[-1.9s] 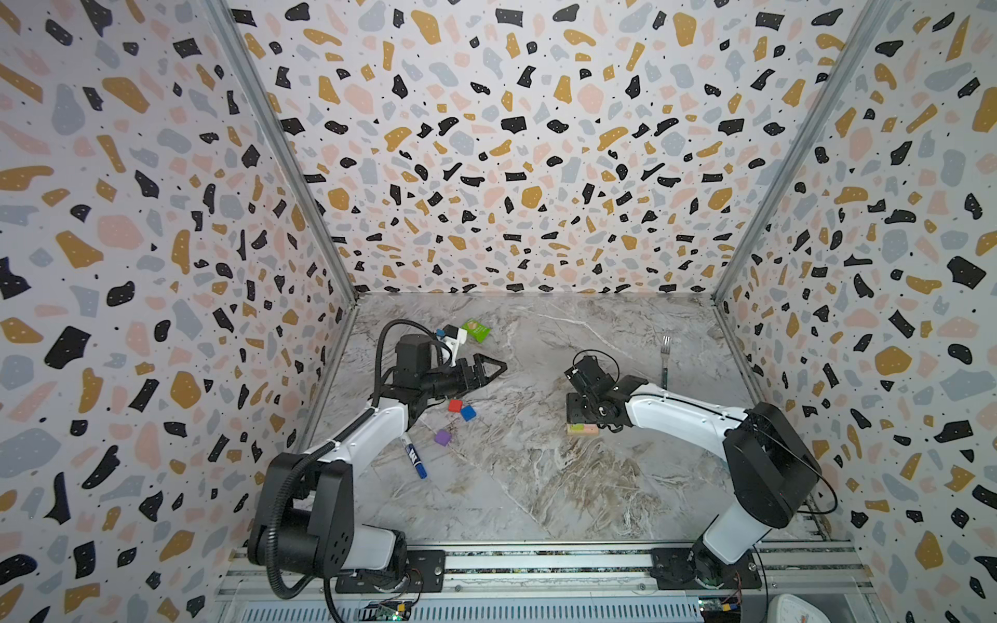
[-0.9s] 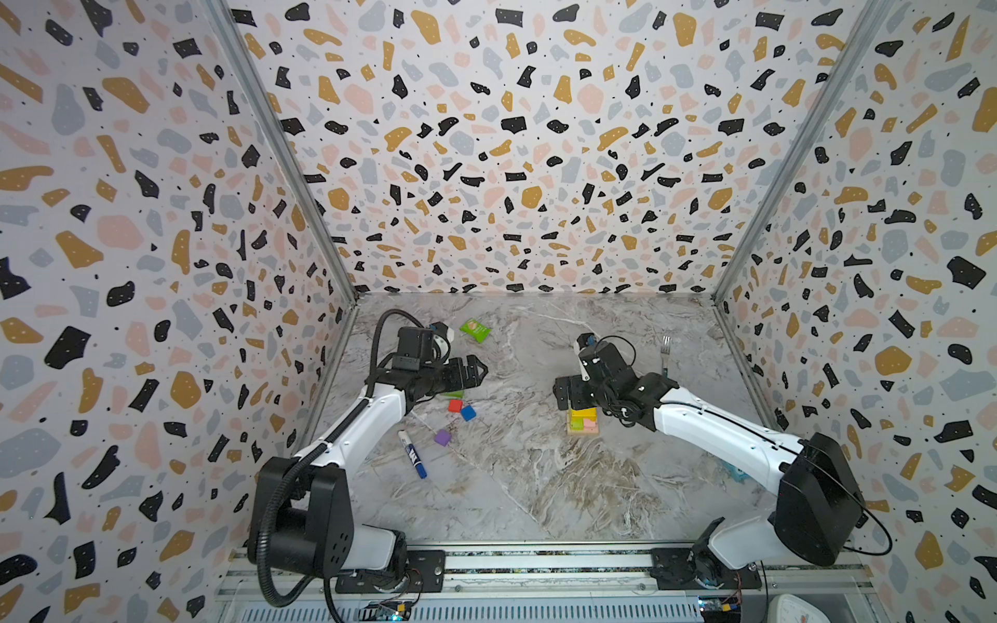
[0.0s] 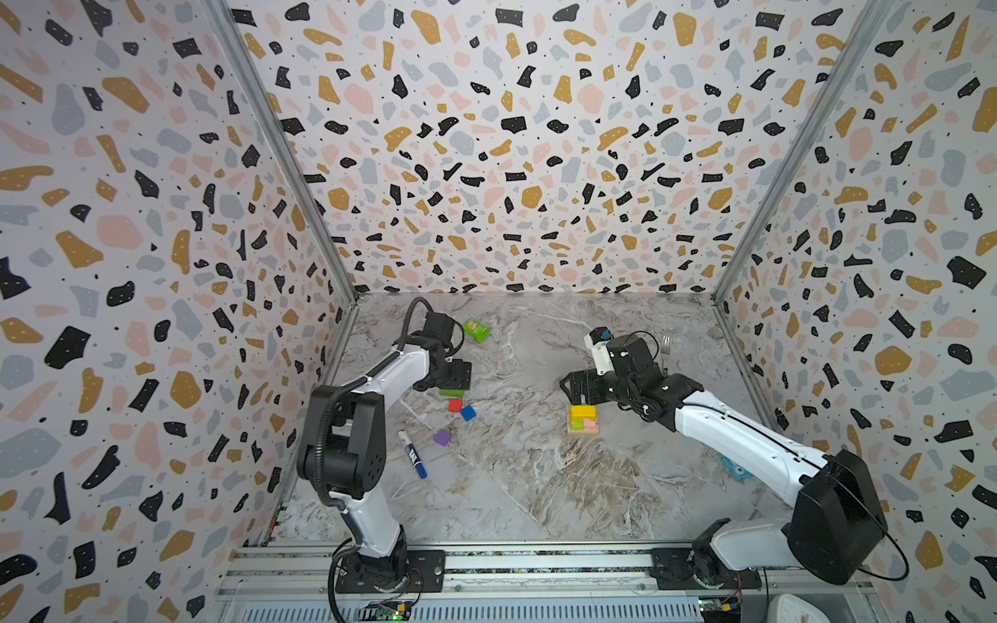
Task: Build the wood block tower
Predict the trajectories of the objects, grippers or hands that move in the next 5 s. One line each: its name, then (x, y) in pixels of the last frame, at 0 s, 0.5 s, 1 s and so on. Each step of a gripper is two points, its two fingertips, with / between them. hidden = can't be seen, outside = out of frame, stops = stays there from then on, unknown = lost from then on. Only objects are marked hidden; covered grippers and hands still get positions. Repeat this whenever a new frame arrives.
flat green block: (450, 394) (450, 394) hidden hidden hidden hidden hidden hidden (527, 424) hidden hidden
robot's left gripper: (430, 380)/(463, 380) (435, 386)/(466, 387) (438, 391)/(465, 391) (444, 390)/(465, 390) (465, 388)/(485, 390) (501, 414)/(521, 417) (514, 424)/(537, 428) (507, 419)/(540, 426) (469, 381)/(504, 382) (442, 376)/(478, 374) (444, 373)/(479, 371)
robot's right gripper: (561, 384)/(594, 378) (567, 383)/(599, 378) (567, 385)/(598, 380) (567, 385)/(597, 380) (575, 382)/(608, 379) (580, 380)/(614, 378) (584, 385)/(618, 382) (578, 393)/(612, 391) (542, 404)/(577, 402) (515, 422)/(550, 419) (509, 432)/(542, 429)

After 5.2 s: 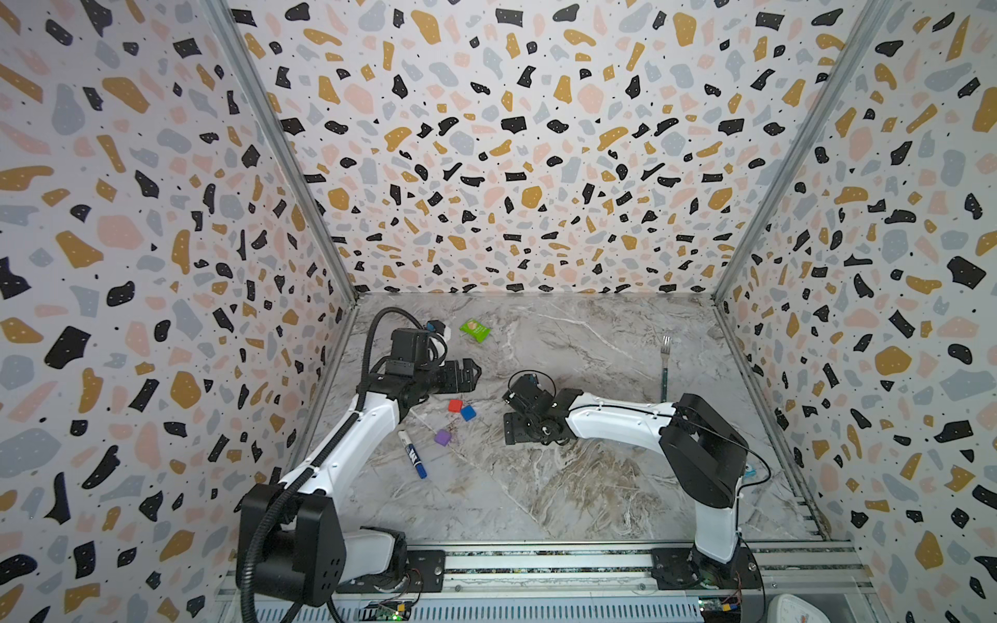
robot's right gripper: (509, 431)/(541, 429) (506, 427)/(536, 426) (503, 422)/(530, 419) (506, 422)/(529, 417) (506, 424)/(531, 418) (509, 427)/(534, 420) (513, 428)/(535, 421) (512, 411)/(536, 405) (533, 391)/(557, 388) (558, 400)/(584, 398) (575, 405)/(599, 405)

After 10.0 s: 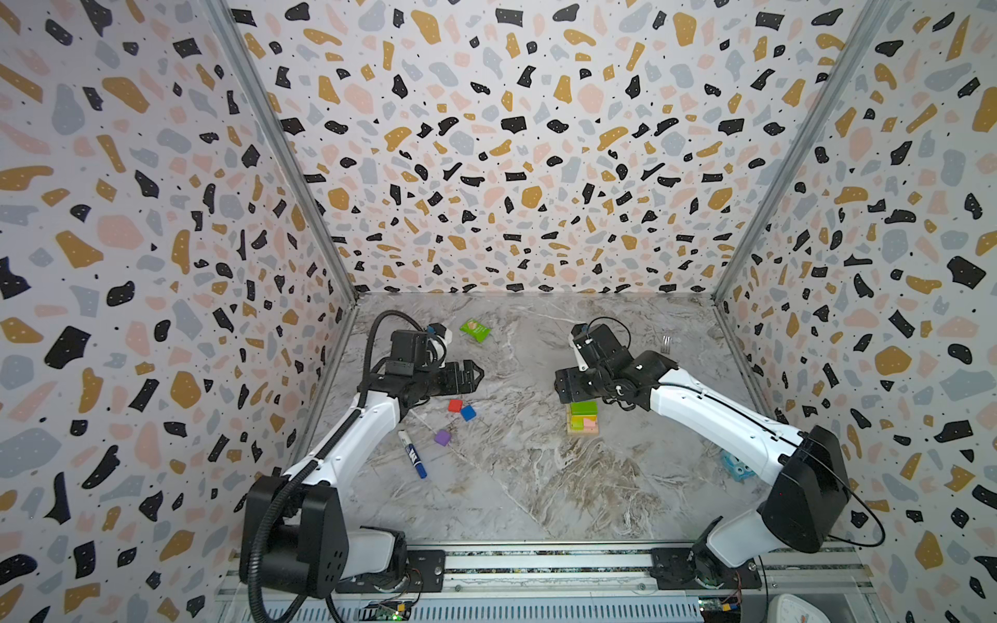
small blue cube: (467, 413) (467, 413) (467, 413) (467, 413) hidden hidden hidden hidden (500, 453) (504, 443) hidden
robot's left gripper: (448, 374)/(481, 371) (432, 372)/(465, 365) (419, 371)/(452, 361) stops
robot's right gripper: (555, 386)/(588, 380) (520, 392)/(545, 381) (490, 417)/(510, 404) (469, 421)/(486, 407) (460, 421)/(478, 407) (463, 417)/(472, 410) (485, 434)/(493, 425) (499, 460)/(505, 449) (499, 465)/(511, 447) (506, 452)/(518, 438) (509, 449)/(522, 436)

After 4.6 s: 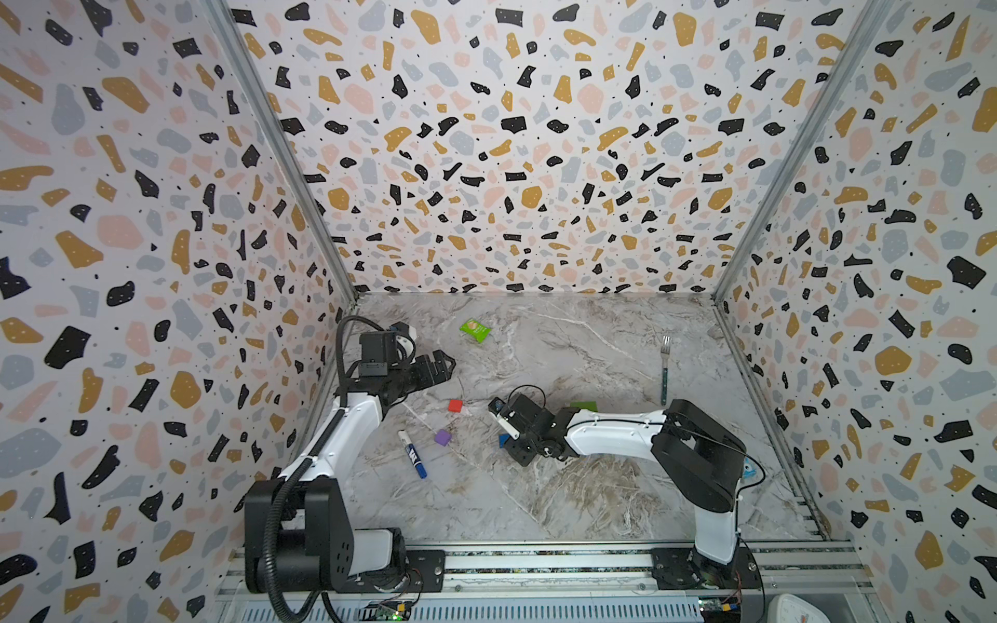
robot's left gripper: (420, 371)/(452, 360) (420, 371)/(452, 360) (420, 371)/(452, 360) (421, 370)/(452, 360) (421, 370)/(452, 360) (421, 370)/(452, 360) (421, 371)/(453, 361) (427, 370)/(458, 361) (475, 375)/(502, 373) (488, 378)/(514, 379) (488, 378)/(514, 379)
robot's right gripper: (508, 449)/(521, 435) (506, 450)/(519, 436) (489, 436)/(510, 425) (497, 441)/(515, 433) (497, 442)/(511, 436) (499, 442)/(511, 437) (506, 432)/(517, 428) (523, 404)/(535, 401) (562, 380)/(574, 380) (578, 396)/(590, 396) (579, 402)/(591, 402)

